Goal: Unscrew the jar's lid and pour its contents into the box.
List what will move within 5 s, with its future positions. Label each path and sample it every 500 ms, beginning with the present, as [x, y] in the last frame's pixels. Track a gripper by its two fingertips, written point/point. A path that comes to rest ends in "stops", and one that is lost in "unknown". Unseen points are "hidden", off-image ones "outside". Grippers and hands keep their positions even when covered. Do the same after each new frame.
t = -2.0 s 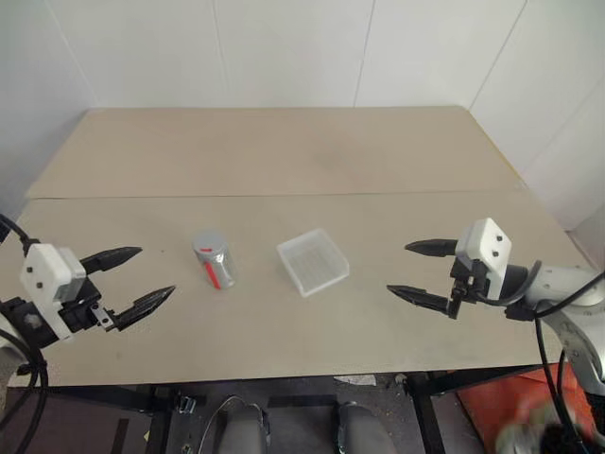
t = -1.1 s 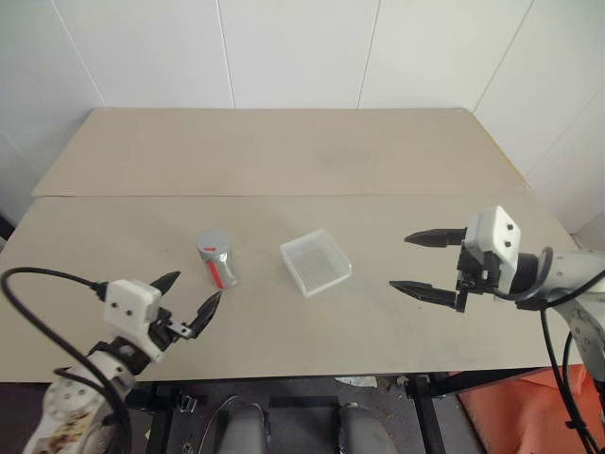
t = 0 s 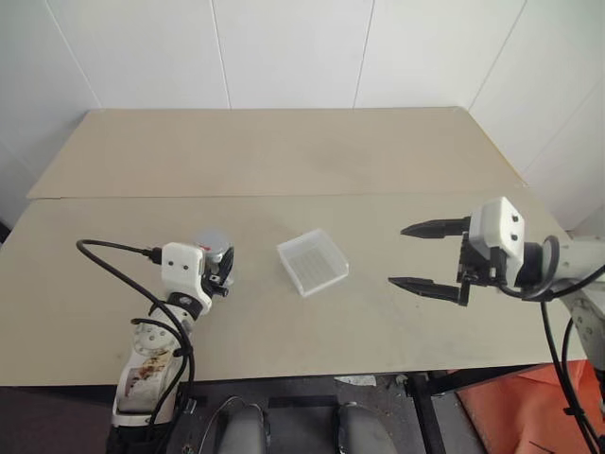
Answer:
silver jar with red stripe: [216, 261] [204, 221] [258, 217] [255, 217] [266, 235] [256, 227] [245, 222] [243, 220] [243, 221] [237, 225] [240, 226]
gray lid with red mark: [211, 242] [193, 191] [252, 185] [250, 186] [261, 204] [249, 197] [240, 194] [236, 190] [237, 191] [231, 195] [234, 196]
left gripper: [201, 244]/[233, 247] [208, 196]/[227, 217] [268, 195]/[279, 218] [266, 195]/[276, 218] [277, 219]/[285, 244] [268, 214]/[274, 237] [257, 202]/[265, 226] [253, 201]/[263, 224] [253, 201]/[263, 225] [249, 204]/[257, 228] [251, 205]/[260, 230]
right gripper: [400, 232]/[388, 279] [320, 175]/[306, 226] [258, 150]/[233, 191] [246, 168]/[230, 196] [244, 186]/[253, 220] [242, 171]/[254, 219] [239, 156]/[226, 201] [227, 170]/[209, 207] [239, 169]/[225, 209] [281, 166]/[270, 208] [224, 153]/[208, 201]

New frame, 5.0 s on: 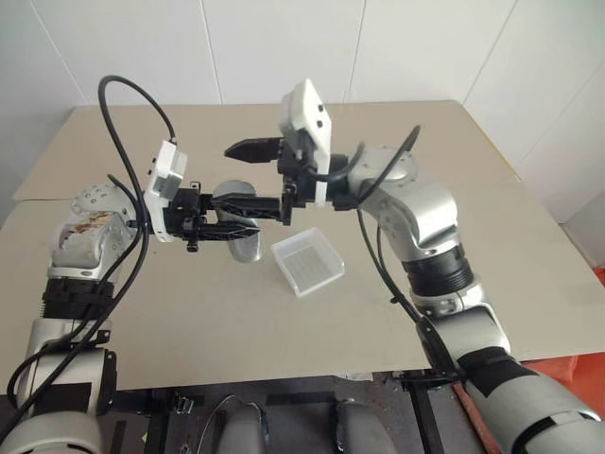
right gripper: [224, 153]/[208, 201] [212, 164]/[196, 205] [265, 166]/[251, 204] [269, 160]/[252, 202] [231, 160]/[213, 206] [224, 165]/[208, 207] [283, 161]/[266, 200] [248, 166]/[233, 216] [247, 167]/[231, 215] [245, 168]/[229, 214] [257, 169]/[239, 214]

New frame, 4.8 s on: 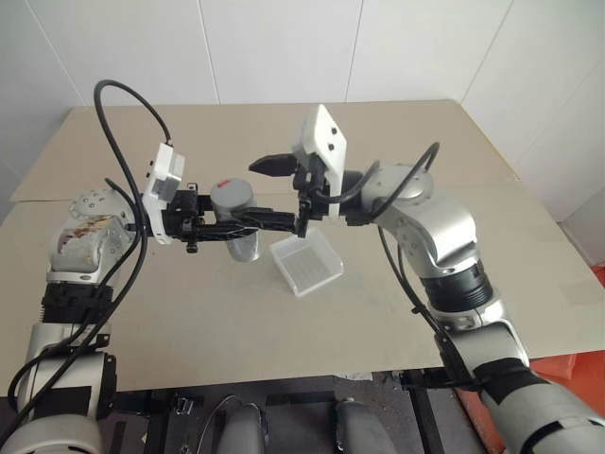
right gripper: [248, 168]/[231, 214] [270, 170]/[253, 214] [259, 170]/[243, 218] [237, 176]/[219, 220] [226, 178]/[207, 221] [223, 176]/[204, 219] [219, 182]/[208, 204] [222, 177]/[209, 200] [225, 173]/[208, 206] [224, 176]/[207, 214] [224, 180]/[205, 220]

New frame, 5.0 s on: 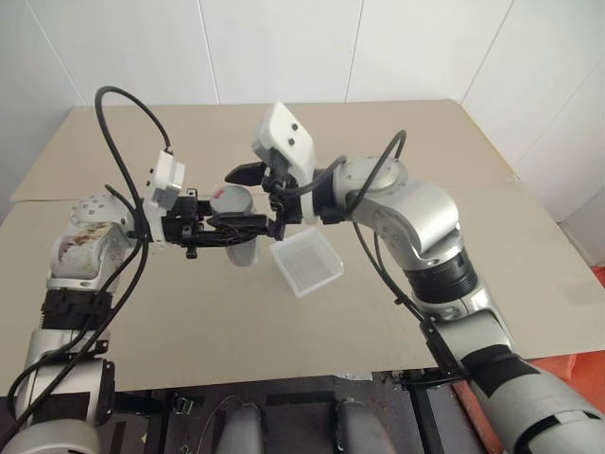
silver jar with red stripe: [237, 231] [239, 231] [238, 232] [238, 228] [249, 211] [266, 188] [304, 203] [280, 210] [259, 224] [247, 241] [244, 242]
gray lid with red mark: [231, 201] [233, 201] [317, 192] [375, 227] hidden hidden hidden hidden [388, 272] [387, 270] hidden
left gripper: [248, 211]/[257, 235] [250, 212]/[259, 236] [249, 215]/[259, 239] [248, 211]/[260, 234] [258, 202]/[271, 213] [273, 193]/[289, 186] [311, 213]/[326, 210] [274, 209]/[297, 212] [244, 214]/[273, 221] [229, 231]/[263, 239] [218, 240]/[260, 254]
right gripper: [224, 180]/[205, 220] [223, 182]/[208, 214] [312, 174]/[293, 196] [375, 215]/[356, 227] [371, 244]/[353, 259] [360, 240]/[341, 265] [351, 235]/[332, 263] [352, 230]/[332, 258] [350, 225]/[329, 253] [345, 223]/[324, 251] [343, 224]/[322, 253]

